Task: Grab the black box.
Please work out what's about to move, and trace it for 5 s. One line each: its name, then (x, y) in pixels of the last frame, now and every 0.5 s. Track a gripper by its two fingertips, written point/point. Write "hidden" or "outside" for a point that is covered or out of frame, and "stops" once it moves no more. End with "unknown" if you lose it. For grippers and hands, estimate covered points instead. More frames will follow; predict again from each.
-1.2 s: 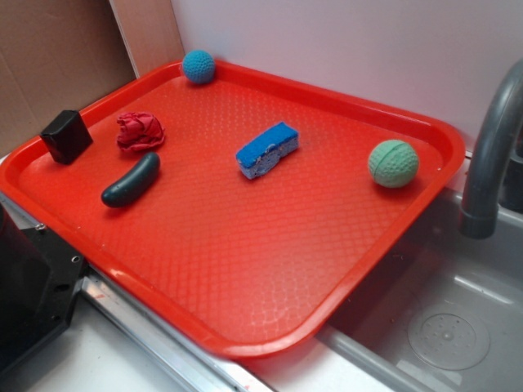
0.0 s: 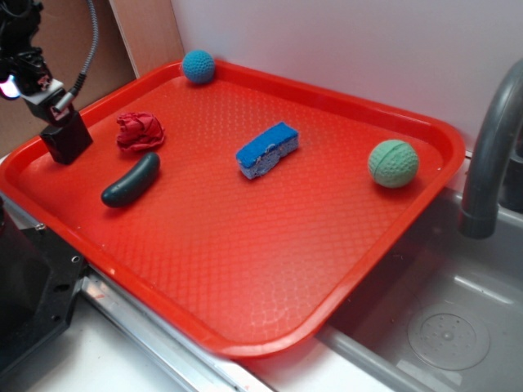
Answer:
black box: (66, 137) (66, 137) (69, 138) (75, 140) (78, 144) (76, 147) (76, 147) (76, 147) (74, 143) (70, 134) (65, 124)
robot gripper: (64, 122)/(15, 98) (61, 123)/(15, 102) (69, 132)/(26, 114) (90, 149)/(49, 134) (84, 130)/(57, 120) (67, 76)/(54, 70) (58, 68)/(47, 53) (57, 128)/(49, 105) (68, 159)/(63, 136) (70, 156)/(63, 132) (71, 152)/(63, 129)

